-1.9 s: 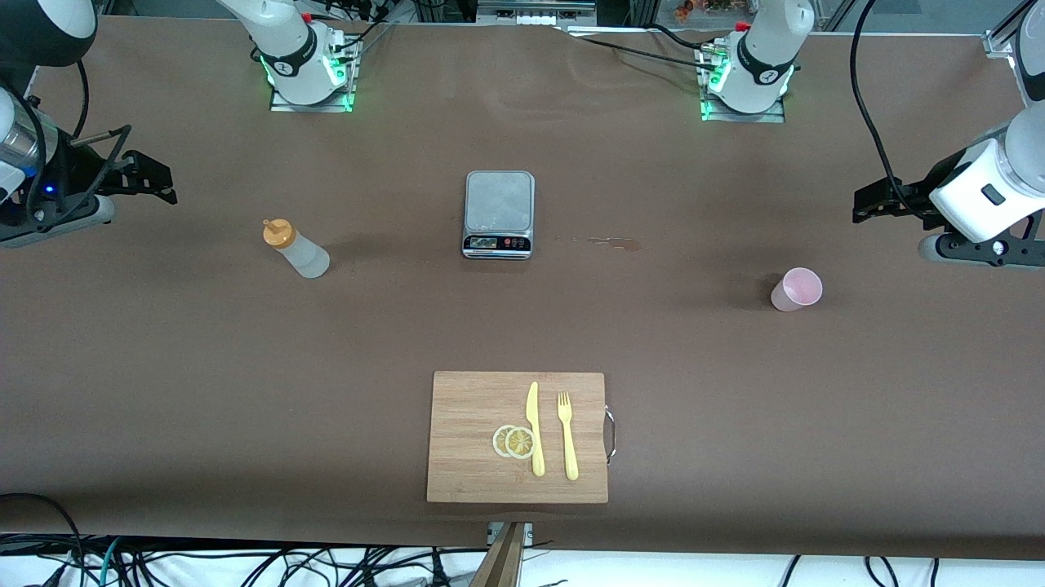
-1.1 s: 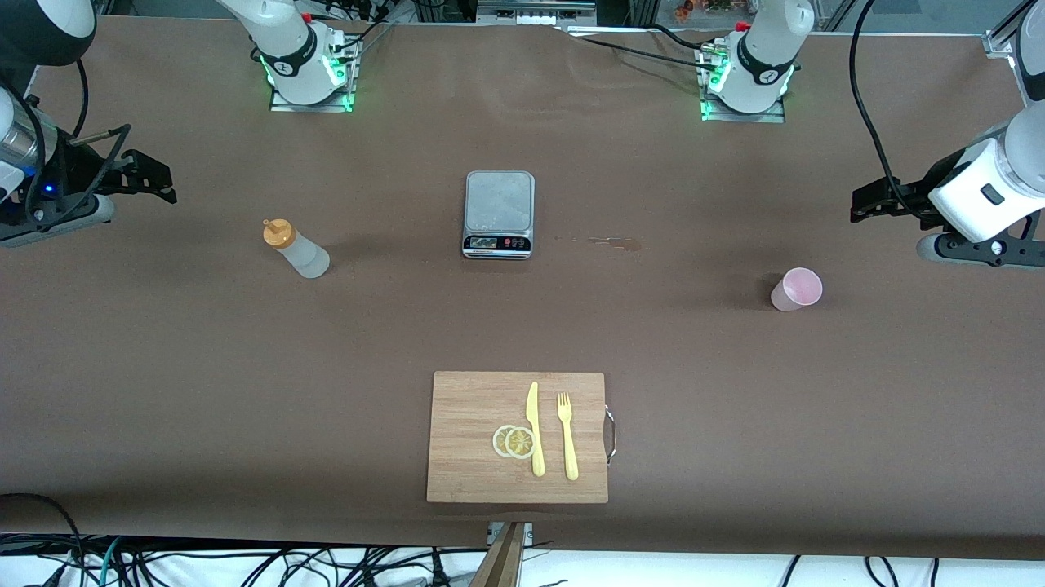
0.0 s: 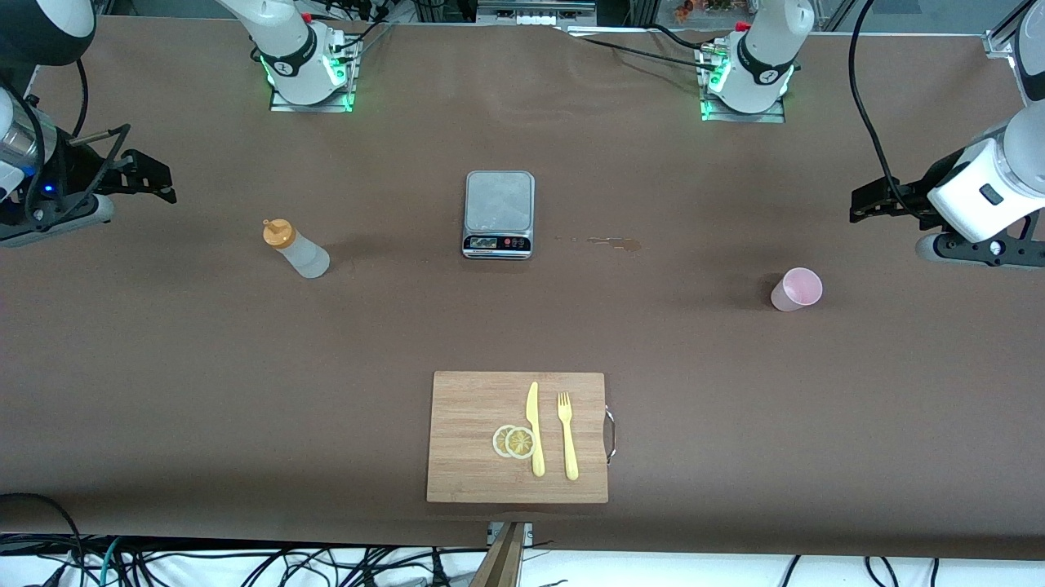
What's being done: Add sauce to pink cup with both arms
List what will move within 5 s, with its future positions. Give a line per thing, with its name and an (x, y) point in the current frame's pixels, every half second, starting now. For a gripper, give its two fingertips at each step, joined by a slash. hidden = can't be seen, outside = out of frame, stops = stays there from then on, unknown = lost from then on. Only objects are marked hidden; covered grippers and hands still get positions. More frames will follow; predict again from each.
pink cup: (797, 290) (797, 290) (797, 290) (797, 290) (797, 290) (797, 290) (797, 290) (797, 290) (798, 292) (798, 293) (748, 280)
robot's left gripper: (854, 215)/(918, 222) (855, 216)/(919, 222) (855, 216)/(919, 222) (863, 233)/(924, 236) (847, 287)/(900, 290) (820, 290)/(867, 293) (807, 285)/(850, 288) (806, 285)/(840, 287) (810, 287)/(831, 288) (815, 291)/(823, 291) (816, 299)/(817, 299)
robot's right gripper: (109, 216)/(170, 198) (107, 216)/(168, 198) (105, 216)/(166, 199) (104, 216)/(165, 199) (104, 217)/(165, 199) (111, 221)/(172, 203) (125, 233)/(184, 215) (135, 236)/(193, 217) stops

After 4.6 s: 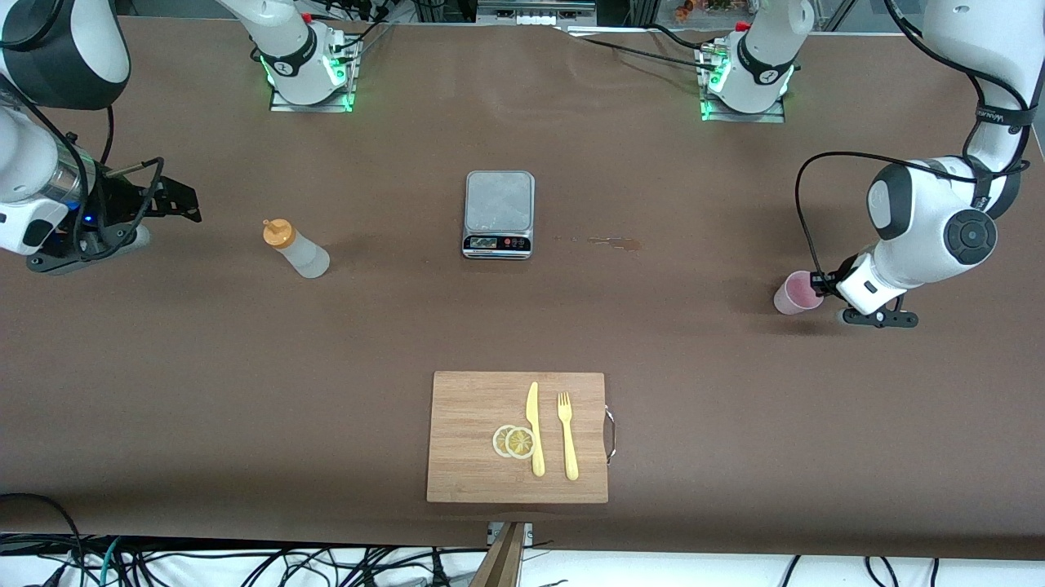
pink cup: (798, 293) (728, 275) (658, 256) (588, 238) hidden hidden (498, 189) stops
robot's left gripper: (819, 292)/(820, 292) (807, 302)/(808, 302) (722, 291)/(723, 291) (607, 235)/(608, 235) (538, 196)/(539, 196) (517, 187)/(518, 187) (513, 184)/(514, 184) (495, 187)/(523, 193) (530, 193)/(582, 198) (670, 211)/(729, 215) (810, 213)/(873, 214)
robot's right gripper: (138, 236)/(195, 217) (136, 236)/(193, 217) (135, 235)/(192, 216) (133, 235)/(190, 216) (130, 234)/(188, 217) (129, 234)/(187, 216) (129, 232)/(187, 215) (131, 224)/(188, 207) (147, 224)/(196, 194) (171, 239)/(194, 193) (184, 255)/(184, 205)

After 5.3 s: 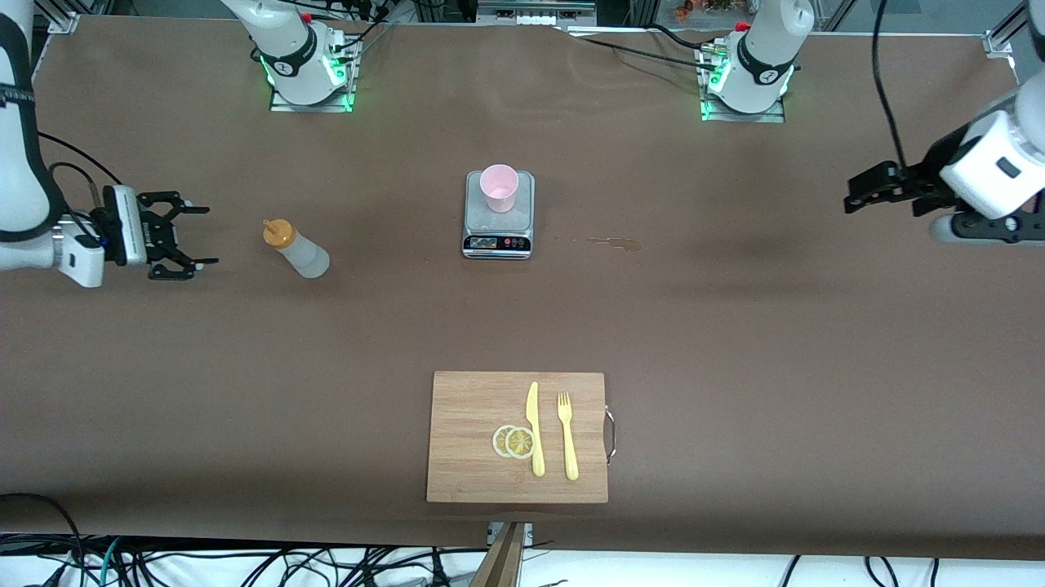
sauce bottle with orange cap: (297, 249) (297, 249) (297, 249) (299, 249) (304, 247) (313, 238) (348, 214) (383, 190) (406, 176) (422, 168) (431, 163)
robot's left gripper: (850, 206)/(913, 208) (884, 203)/(947, 206) (880, 206)/(943, 210) stops
robot's right gripper: (218, 258)/(209, 212) (270, 261)/(261, 219) (293, 263)/(286, 222) (314, 261)/(307, 220) (327, 247)/(325, 234) (338, 253)/(337, 240) (386, 224)/(386, 211) (407, 201)/(407, 188) (435, 178)/(437, 166) (441, 178)/(443, 167) (443, 178)/(445, 167)

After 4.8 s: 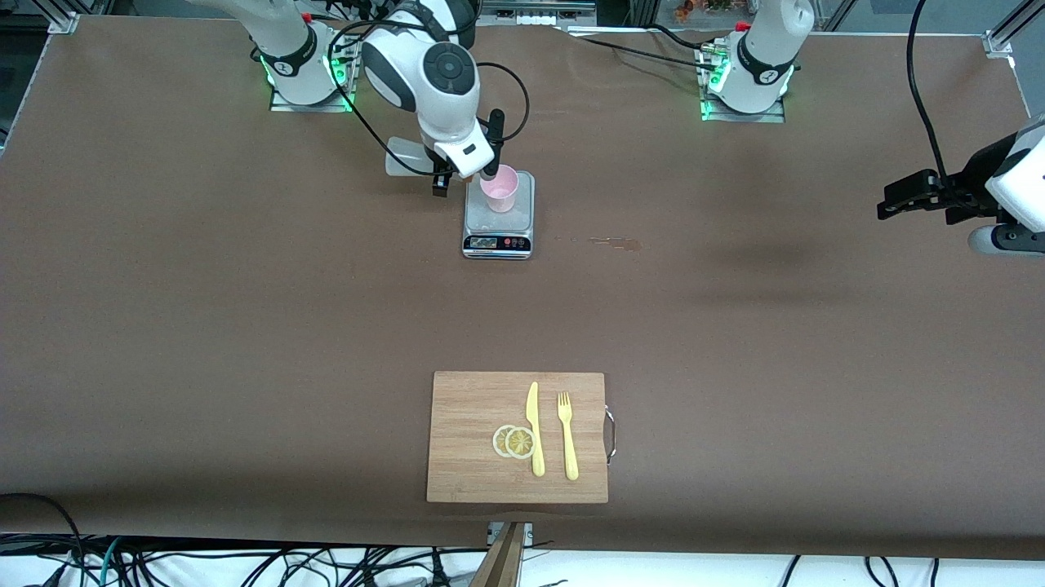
sauce bottle with orange cap: (431, 163) (430, 163) (429, 163) (412, 166) (354, 189) (308, 224) (311, 257) (333, 276) (345, 273) (360, 278) (366, 281)
robot's right gripper: (443, 180)/(444, 169) (440, 178)/(441, 168) (436, 174)/(437, 166) (424, 184)/(425, 175) (374, 197)/(375, 187) (325, 231)/(324, 221) (331, 259)/(328, 249) (360, 275)/(358, 266) (374, 265)/(372, 256) (382, 271)/(380, 261) (384, 288)/(374, 251)

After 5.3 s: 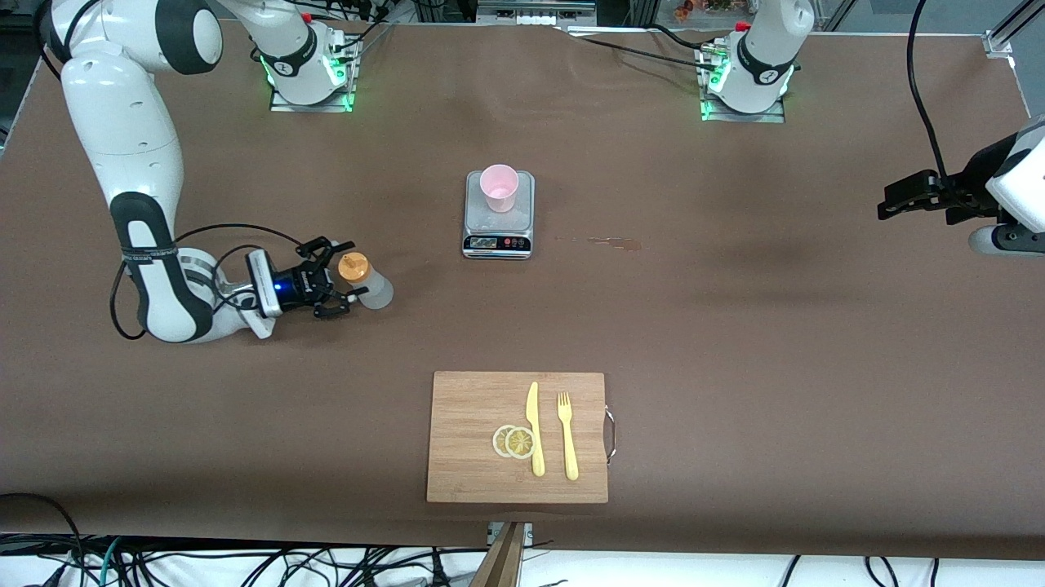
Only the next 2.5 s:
robot's right gripper: (368, 285)/(355, 243) (299, 274)/(280, 232) (200, 257)/(194, 203) (135, 199)/(169, 149) (114, 156)/(175, 128) (97, 159)/(164, 145)

